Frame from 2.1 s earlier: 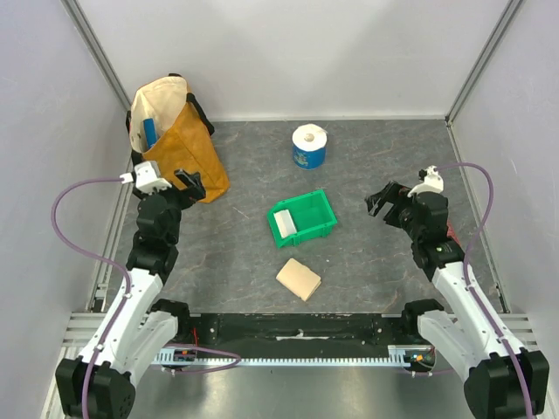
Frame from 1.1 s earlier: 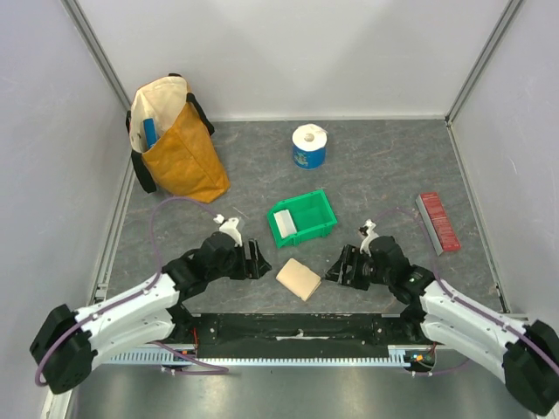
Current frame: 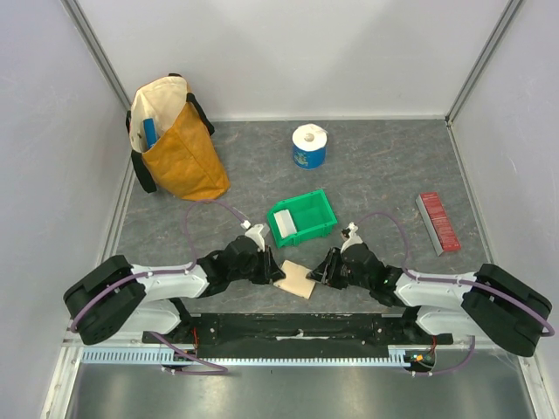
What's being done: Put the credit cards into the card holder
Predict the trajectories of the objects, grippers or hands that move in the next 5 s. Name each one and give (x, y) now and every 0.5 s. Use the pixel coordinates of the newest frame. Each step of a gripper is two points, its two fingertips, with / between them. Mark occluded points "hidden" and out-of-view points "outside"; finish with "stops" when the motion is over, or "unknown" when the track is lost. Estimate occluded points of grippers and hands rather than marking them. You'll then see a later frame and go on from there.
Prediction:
beige card holder: (296, 279) (299, 269) (304, 275) (308, 280) (305, 283) stops
robot's left gripper: (283, 275)/(285, 275) (269, 268)/(287, 269) (239, 263)/(262, 260) (228, 263)/(250, 258) (229, 264)/(252, 259) (248, 262)/(269, 259) (254, 251)/(271, 246) (263, 235)/(272, 232) (271, 231)/(280, 228) (267, 232)/(277, 228) (264, 269)/(276, 267)
robot's right gripper: (307, 277)/(312, 278) (311, 264)/(311, 264) (332, 267)/(332, 267) (306, 289)/(306, 289) (295, 296)/(308, 289) (318, 257)/(331, 259) (320, 245)/(333, 247) (320, 240)/(332, 243) (323, 229)/(335, 232) (323, 233)/(337, 236) (311, 287)/(326, 289)

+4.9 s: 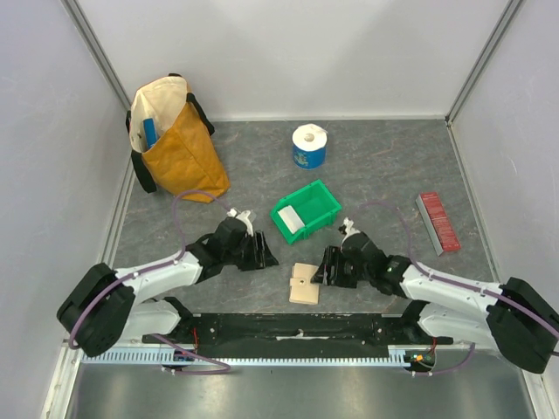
beige card holder: (305, 284) (303, 281) (301, 279) (293, 283) (289, 284) (286, 283) (288, 283) (292, 283) stops
robot's left gripper: (265, 264)/(277, 262) (266, 269)/(278, 267) (255, 266)/(269, 264) (250, 264)/(266, 263) (260, 264)/(275, 263) (269, 268)/(278, 268) (269, 285)/(275, 284) (275, 290)/(275, 290) (278, 287)/(278, 287) (279, 288)/(281, 287) (256, 269)/(275, 266)
robot's right gripper: (312, 280)/(328, 282) (303, 293)/(311, 294) (313, 286)/(313, 286) (302, 286)/(310, 274) (300, 286)/(317, 283) (292, 286)/(306, 289) (291, 258)/(304, 260) (301, 279)/(316, 280) (297, 282)/(311, 284) (307, 279)/(307, 279) (308, 278)/(308, 278)

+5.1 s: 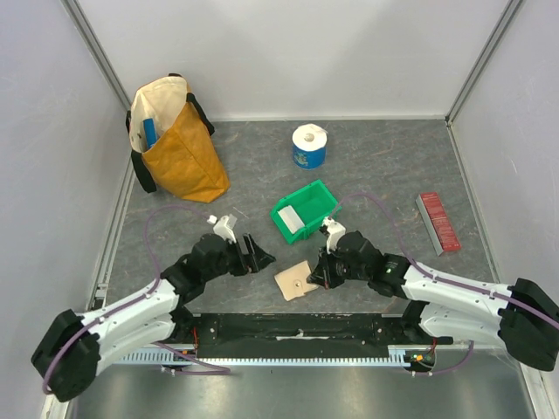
beige card holder: (295, 280) (291, 281) (289, 282) (285, 284) (282, 285) (280, 285) (278, 285) (278, 283) (276, 280) (272, 280) (268, 283)
robot's left gripper: (257, 261)/(274, 259) (277, 271)/(286, 275) (286, 274)/(287, 275) (280, 277)/(280, 277) (278, 278)/(278, 278) (278, 278)/(278, 278) (276, 277)/(276, 277) (278, 274)/(278, 274) (269, 268)/(269, 268) (264, 275)/(264, 275) (259, 276)/(259, 276)
robot's right gripper: (309, 280)/(309, 280) (304, 279)/(304, 279) (304, 277)/(304, 277) (304, 271)/(315, 264) (288, 287)/(297, 281) (286, 293)/(291, 289) (283, 293)/(283, 293) (285, 303)/(285, 302) (295, 314)/(300, 308) (279, 273)/(282, 272) (273, 285)/(274, 284)

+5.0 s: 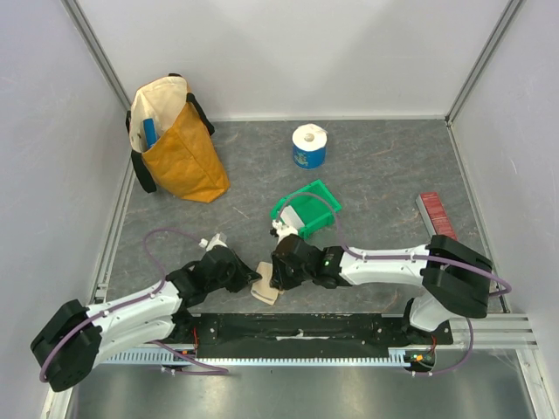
robot's left gripper: (259, 276)/(259, 276) (258, 276)/(258, 276) (260, 279)/(267, 274) (255, 270)/(263, 267) (262, 274)/(266, 273) (266, 265)/(271, 263) (264, 251)/(266, 251) (267, 234)/(267, 234) (276, 233)/(276, 233) stops
robot's right gripper: (272, 283)/(273, 283) (287, 291)/(288, 291) (300, 281)/(300, 281) (304, 280)/(305, 280) (310, 274)/(312, 274) (291, 266)/(295, 265) (289, 228)/(303, 226) (291, 211)/(305, 209) (291, 213)/(306, 211) (287, 216)/(302, 214) (286, 215)/(298, 213)

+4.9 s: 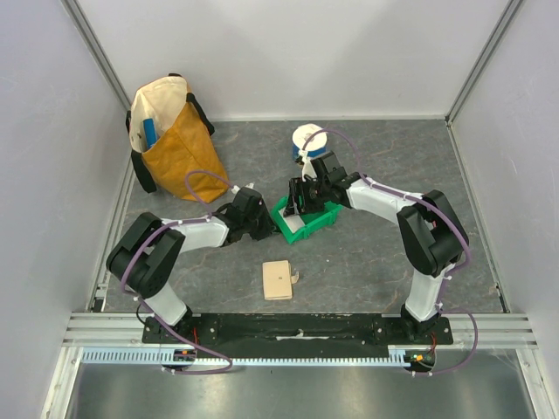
silver credit card: (292, 219) (292, 219) (293, 217) (296, 215) (300, 213) (304, 211) (310, 199) (316, 187) (322, 192) (325, 201) (309, 236)
robot's left gripper: (280, 231)/(280, 231) (281, 230)/(281, 230) (280, 230)/(280, 230) (281, 230)/(281, 230) (281, 230)/(281, 230) (282, 230)/(282, 230) (283, 230)/(283, 230) (271, 228)/(280, 224) (256, 228)/(268, 222) (240, 245)/(252, 240) (237, 252)/(248, 248)
robot's right gripper: (285, 215)/(298, 213) (289, 213)/(298, 212) (292, 211)/(297, 211) (295, 209)/(297, 209) (303, 208)/(303, 208) (304, 211)/(305, 211) (309, 201)/(309, 201) (317, 183)/(317, 183) (325, 189)/(325, 189) (328, 194)/(328, 194) (304, 240)/(304, 240)

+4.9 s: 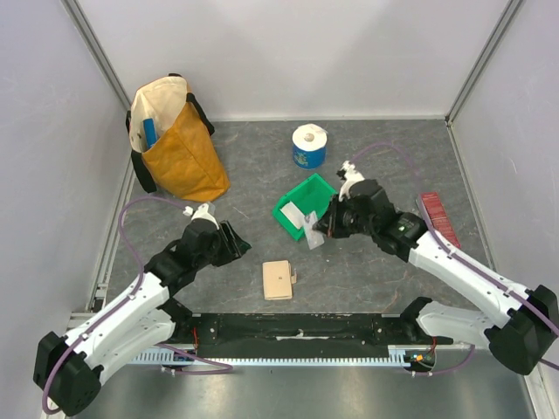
silver credit card: (313, 230) (296, 255) (290, 272) (295, 275) (295, 276) (290, 275) (284, 273) stops
robot's left gripper: (236, 251)/(249, 246) (244, 262)/(246, 261) (249, 274)/(249, 274) (258, 281)/(258, 281) (262, 282)/(262, 282) (264, 280)/(264, 280) (266, 278)/(266, 278) (265, 271)/(268, 270) (258, 266)/(272, 262) (264, 270)/(279, 265) (268, 273)/(277, 271)
robot's right gripper: (314, 227)/(314, 227) (293, 259)/(293, 259) (292, 269)/(292, 269) (298, 271)/(298, 271) (296, 274)/(296, 274) (296, 274)/(296, 274) (286, 270)/(286, 270) (280, 276)/(280, 276) stops

